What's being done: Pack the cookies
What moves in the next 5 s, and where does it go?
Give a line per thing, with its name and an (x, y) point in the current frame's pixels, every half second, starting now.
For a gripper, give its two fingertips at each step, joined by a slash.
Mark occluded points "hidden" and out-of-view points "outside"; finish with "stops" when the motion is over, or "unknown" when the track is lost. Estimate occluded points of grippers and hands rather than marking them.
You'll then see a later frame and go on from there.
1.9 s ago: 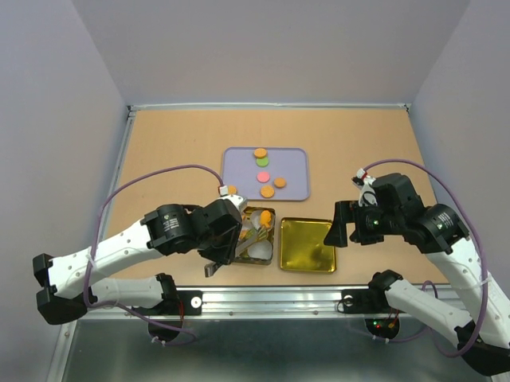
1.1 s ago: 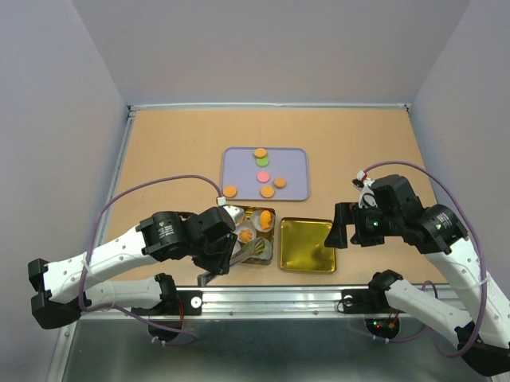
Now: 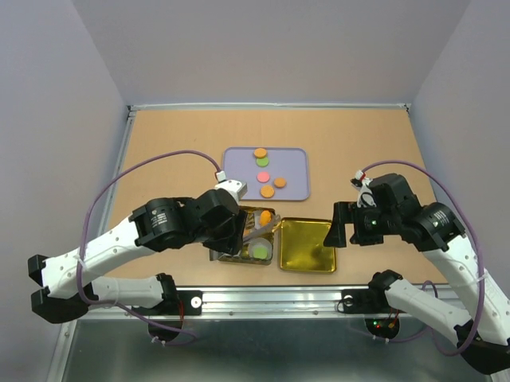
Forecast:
metal tongs: (248, 235) (245, 207) (244, 178) (255, 172) (259, 166) (254, 162) (244, 159) (219, 183) (210, 214) (211, 232) (208, 240)
orange round cookie: (260, 153) (260, 153) (260, 153) hidden hidden hidden hidden hidden (226, 208) (229, 217) (230, 224)
robot's left gripper: (225, 239)/(242, 246) (229, 210)/(247, 214) (230, 183)/(248, 185) (244, 180)/(260, 184) (249, 177)/(264, 181) (251, 170)/(261, 173) (244, 161)/(255, 164) (205, 195)/(217, 197) (196, 225)/(207, 227) (194, 244)/(204, 247) (191, 258)/(200, 262)
robot's right gripper: (324, 243)/(349, 240) (324, 242)/(351, 241) (320, 240)/(346, 240) (315, 236)/(341, 236) (316, 235)/(343, 234) (315, 235)/(343, 234) (315, 235)/(342, 234) (313, 236)/(339, 234) (315, 238)/(339, 236) (318, 243)/(342, 241) (319, 249)/(343, 248)

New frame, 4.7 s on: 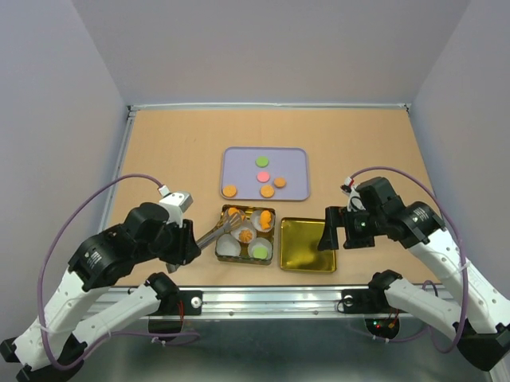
metal tongs: (210, 237) (207, 242) (205, 247) (206, 248) (206, 246) (200, 239) (201, 227) (198, 194) (188, 176) (187, 177) (189, 184)
orange round cookie: (231, 221) (229, 226) (228, 231) (231, 239) (235, 247) stops
robot's left gripper: (191, 248)/(201, 251) (190, 265)/(198, 269) (186, 263)/(195, 266) (184, 260)/(195, 264) (183, 259)/(196, 265) (184, 257)/(193, 261) (189, 240)/(197, 241) (189, 206)/(204, 206) (173, 186)/(188, 185) (174, 187)/(190, 188) (177, 195)/(196, 196)
robot's right gripper: (318, 248)/(343, 246) (319, 250)/(342, 248) (318, 250)/(342, 248) (318, 250)/(342, 248) (318, 251)/(343, 250) (318, 251)/(343, 250) (317, 249)/(341, 249) (317, 248)/(341, 248) (314, 245)/(340, 245) (310, 239)/(337, 239) (309, 236)/(335, 235)

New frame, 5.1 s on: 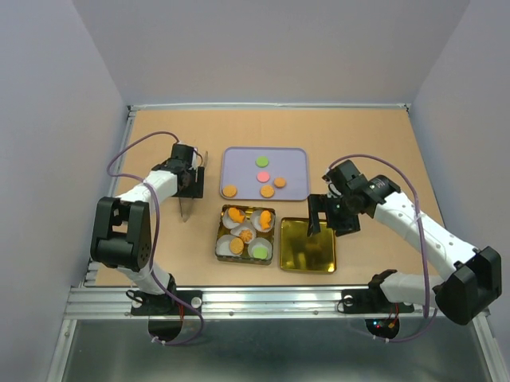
green Santa tin lid with gold inside: (308, 245) (308, 245) (308, 245) (308, 245) (308, 245) (308, 245) (308, 245) (315, 246) (319, 232) (311, 190) (286, 120)
robot's left gripper: (176, 194)/(197, 196) (168, 165)/(193, 163) (172, 165)/(194, 157) (171, 164)/(193, 156) (186, 177)/(206, 172) (186, 185)/(206, 183) (186, 192)/(206, 189) (186, 192)/(206, 189) (186, 192)/(207, 189) (191, 172)/(215, 171) (222, 128)/(234, 127)
robot's right gripper: (309, 236)/(335, 235) (309, 234)/(335, 234) (308, 228)/(332, 229) (302, 218)/(328, 225) (294, 211)/(319, 222) (303, 203)/(320, 218) (303, 209)/(317, 222) (309, 218)/(313, 223) (310, 221)/(310, 221) (306, 171)/(306, 171) (285, 91)/(285, 91)

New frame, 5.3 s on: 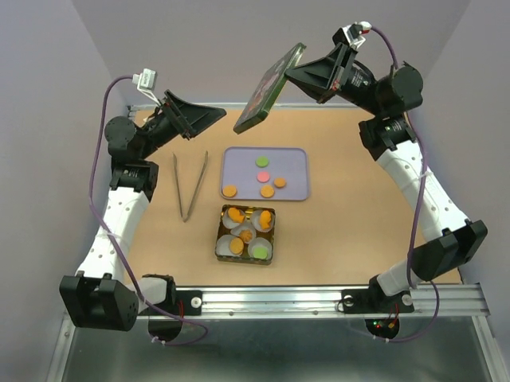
green Santa tin lid with gold inside: (270, 88) (272, 88) (265, 97) (253, 114) (250, 121) (246, 131) (242, 140) (239, 159) (241, 180) (245, 205) (245, 216)
robot's left gripper: (220, 111)/(224, 110) (222, 119)/(213, 116) (229, 120)/(217, 115) (234, 117)/(221, 105) (234, 117)/(225, 107) (229, 113)/(224, 107) (224, 119)/(222, 117) (216, 142)/(215, 141) (220, 171)/(221, 169) (222, 200)/(226, 197) (223, 210)/(228, 206)
robot's right gripper: (287, 66)/(287, 66) (297, 69)/(297, 69) (292, 83)/(292, 83) (277, 99)/(277, 99) (273, 104)/(273, 104) (271, 110)/(269, 111) (273, 125)/(261, 136) (261, 149)/(261, 153) (263, 171)/(265, 176) (265, 200)/(267, 204) (267, 210)/(270, 215)

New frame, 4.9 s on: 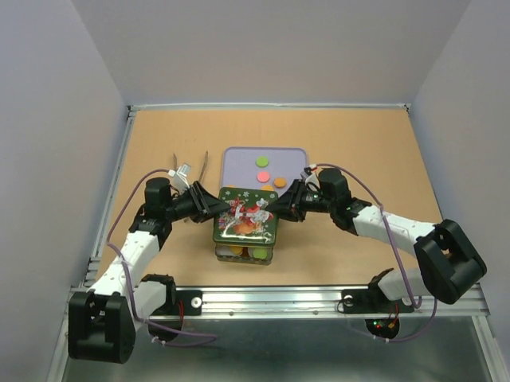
green round cookie: (260, 252) (260, 252) (263, 253) (270, 255) hidden hidden hidden hidden hidden hidden hidden
orange round cookie: (236, 246) (236, 246) (238, 247) (245, 251) hidden hidden hidden hidden hidden hidden hidden
green Santa tin lid with gold inside: (246, 216) (243, 214) (244, 214) (252, 219) (254, 229) (256, 240) (256, 243) (255, 243) stops
square cookie tin with paper cups: (245, 235) (245, 235) (248, 236) (254, 238) (255, 241) stops
robot's left gripper: (224, 209)/(228, 205) (213, 208)/(218, 203) (225, 209)/(230, 205) (230, 212)/(236, 208) (231, 226)/(236, 222) (234, 236)/(238, 231) (234, 238)/(239, 233) (232, 237)/(237, 231) (231, 236)/(238, 229) (230, 235)/(239, 226) (231, 237)/(242, 227)
robot's right gripper: (267, 209)/(269, 213) (269, 214)/(274, 221) (270, 217)/(275, 223) (271, 217)/(278, 224) (273, 219)/(279, 227) (275, 220)/(282, 227) (287, 233)/(295, 240) (287, 235)/(296, 243) (277, 230)/(286, 237) (275, 229)/(284, 235) (271, 223)/(280, 229)

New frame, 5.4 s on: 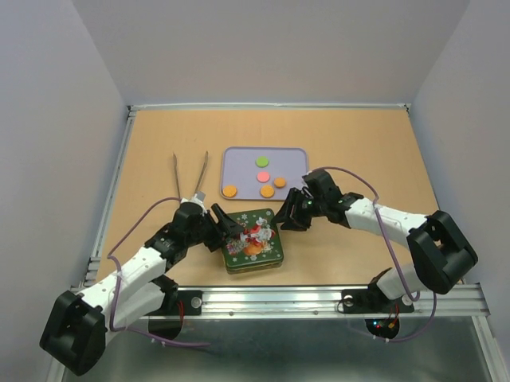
square cookie tin with paper cups: (252, 243) (239, 243) (235, 244) (234, 244) (234, 244) (234, 244) (234, 244) (236, 243) (241, 241) (244, 240) (246, 239)
robot's left gripper: (230, 240)/(242, 229) (222, 243)/(238, 232) (217, 239)/(234, 229) (207, 217)/(225, 206) (198, 252)/(216, 241) (202, 247)/(216, 236) (198, 249)/(215, 232) (203, 248)/(217, 230) (208, 246)/(223, 229) (212, 243)/(228, 227) (212, 242)/(229, 227)
robot's right gripper: (271, 222)/(280, 227) (272, 224)/(281, 230) (272, 227)/(280, 233) (270, 229)/(277, 234) (269, 228)/(277, 233) (269, 229)/(277, 234) (268, 231)/(275, 236) (266, 228)/(273, 233) (258, 222)/(265, 226) (252, 222)/(259, 227) (254, 204)/(262, 209)

